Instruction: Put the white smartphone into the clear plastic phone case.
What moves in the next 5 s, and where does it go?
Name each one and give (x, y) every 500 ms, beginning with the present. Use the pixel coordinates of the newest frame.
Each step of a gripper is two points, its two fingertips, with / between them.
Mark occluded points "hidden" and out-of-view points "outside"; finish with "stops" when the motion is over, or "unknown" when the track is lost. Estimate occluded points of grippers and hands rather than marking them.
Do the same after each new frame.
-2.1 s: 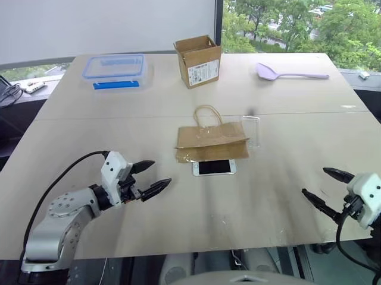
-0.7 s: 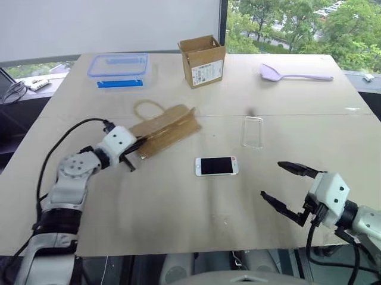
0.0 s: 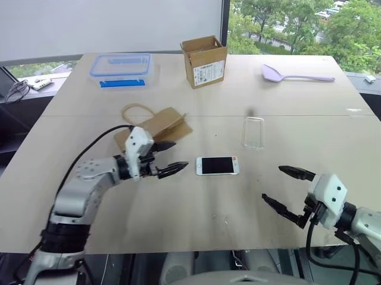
white smartphone: (217, 166) (218, 165) (219, 165) (221, 170) (228, 177) (231, 181) (233, 182) (235, 183) (233, 182) stops
left gripper: (177, 143)/(189, 163) (193, 147)/(202, 167) (204, 153)/(209, 173) (210, 160)/(211, 181) (220, 164)/(216, 185) (226, 159)/(220, 186) (230, 152)/(229, 178) (233, 145)/(238, 171) (215, 141)/(225, 164) (197, 162)/(208, 189) (183, 183)/(195, 214)
right gripper: (278, 167)/(262, 195) (274, 166)/(257, 193) (267, 167)/(249, 193) (265, 170)/(247, 196) (265, 169)/(248, 195) (262, 169)/(245, 195) (251, 171)/(236, 198) (240, 172)/(226, 201) (244, 169)/(236, 197) (241, 167)/(243, 194) (235, 163)/(242, 188)

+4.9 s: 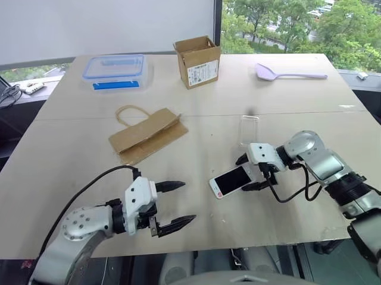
white smartphone: (232, 181) (250, 180) (273, 180) (292, 179) stops
clear plastic phone case: (253, 132) (253, 132) (253, 132) (253, 132) (255, 133) (243, 131) (216, 138) (230, 156) (229, 154) (229, 152) (218, 164)
left gripper: (186, 183)/(196, 216) (200, 167)/(209, 196) (221, 147)/(226, 173) (241, 130)/(241, 154) (250, 135)/(249, 148) (243, 142)/(244, 145) (218, 151)/(219, 156) (235, 162)/(236, 175) (229, 159)/(231, 168) (224, 157)/(225, 161) (216, 170)/(217, 173)
right gripper: (236, 163)/(242, 189) (257, 165)/(259, 189) (284, 167)/(279, 191) (310, 167)/(298, 192) (304, 161)/(282, 185) (287, 160)/(264, 183) (271, 162)/(251, 187) (268, 169)/(250, 194) (272, 174)/(253, 199) (277, 178)/(257, 204) (278, 173)/(259, 199)

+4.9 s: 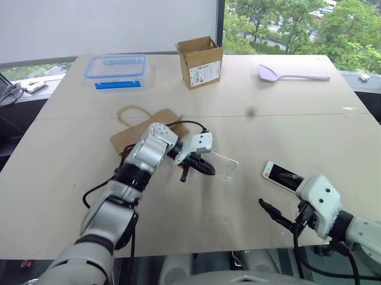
white smartphone: (292, 179) (292, 179) (292, 179) (292, 179) (292, 179) (290, 178) (274, 162) (235, 160) (221, 162) (224, 163) (227, 163)
left gripper: (214, 171)/(215, 174) (223, 168)/(224, 171) (225, 171)/(226, 174) (229, 164)/(230, 186) (215, 163)/(222, 190) (207, 163)/(217, 192) (197, 173)/(208, 200) (187, 177)/(198, 202) (178, 173)/(191, 199) (183, 168)/(196, 192) (186, 164)/(201, 188)
right gripper: (279, 174)/(259, 200) (274, 171)/(260, 197) (284, 167)/(268, 191) (295, 165)/(280, 187) (297, 170)/(284, 191) (296, 171)/(286, 190) (279, 154)/(272, 173) (239, 150)/(238, 171) (226, 151)/(226, 172) (228, 151)/(229, 171) (230, 152)/(233, 171)

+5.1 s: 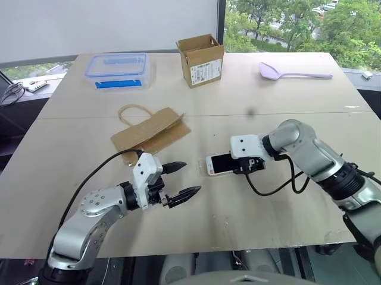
left gripper: (187, 164)/(201, 187) (181, 172)/(195, 196) (180, 173)/(194, 196) (180, 173)/(194, 196) (180, 173)/(194, 196) (180, 175)/(194, 198) (179, 178)/(194, 200) (182, 180)/(193, 197) (187, 185)/(189, 188) stops
right gripper: (231, 152)/(233, 172) (227, 146)/(228, 164) (220, 151)/(221, 160) (217, 155)/(217, 161) (216, 160)/(216, 164) (213, 164)/(214, 167) (210, 166)/(210, 169) (212, 167)/(212, 170) (218, 170)/(219, 173) (215, 170)/(216, 173) (213, 169)/(214, 172)

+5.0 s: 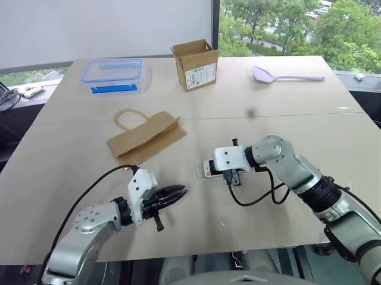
white smartphone: (225, 166) (226, 167) (227, 166) (225, 164) (218, 163) (213, 163) (213, 163) (211, 164) (209, 166) stops
clear plastic phone case: (216, 168) (216, 169) (217, 168) (216, 166) (217, 164) (213, 163) (213, 163) (211, 165) (209, 166) stops
left gripper: (185, 186)/(188, 191) (187, 184)/(189, 188) (186, 184)/(188, 188) (186, 177)/(188, 181) (191, 170)/(193, 173) (187, 169)/(189, 172) (179, 157)/(181, 160) (181, 157)/(184, 159) (184, 156)/(186, 158) (187, 157)/(190, 160) (200, 161)/(201, 164)
right gripper: (213, 169)/(214, 172) (204, 171)/(204, 174) (216, 165)/(216, 168) (245, 156)/(245, 159) (242, 164)/(242, 166) (235, 164)/(235, 167) (236, 159)/(236, 162) (234, 162)/(234, 164) (231, 165)/(231, 167) (234, 165)/(234, 168) (237, 161)/(237, 164)

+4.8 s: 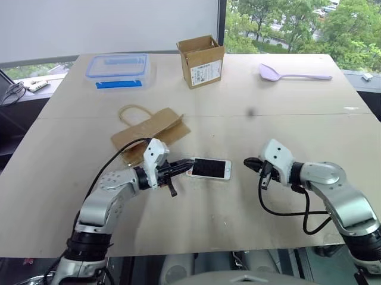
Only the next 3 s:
white smartphone: (208, 168) (207, 169) (205, 169) (205, 171) (205, 172) (203, 175) (205, 175)
clear plastic phone case: (208, 169) (207, 169) (205, 170) (205, 171) (205, 172) (203, 175) (205, 176)
left gripper: (194, 160)/(196, 163) (208, 163)/(210, 166) (207, 164)/(208, 167) (205, 167)/(207, 170) (204, 169)/(206, 172) (206, 170)/(208, 172) (187, 150)/(201, 164)
right gripper: (243, 161)/(243, 163) (226, 162)/(226, 164) (222, 164)/(222, 167) (219, 168)/(219, 170) (217, 170)/(217, 173) (214, 173)/(215, 175) (246, 159)/(235, 179)

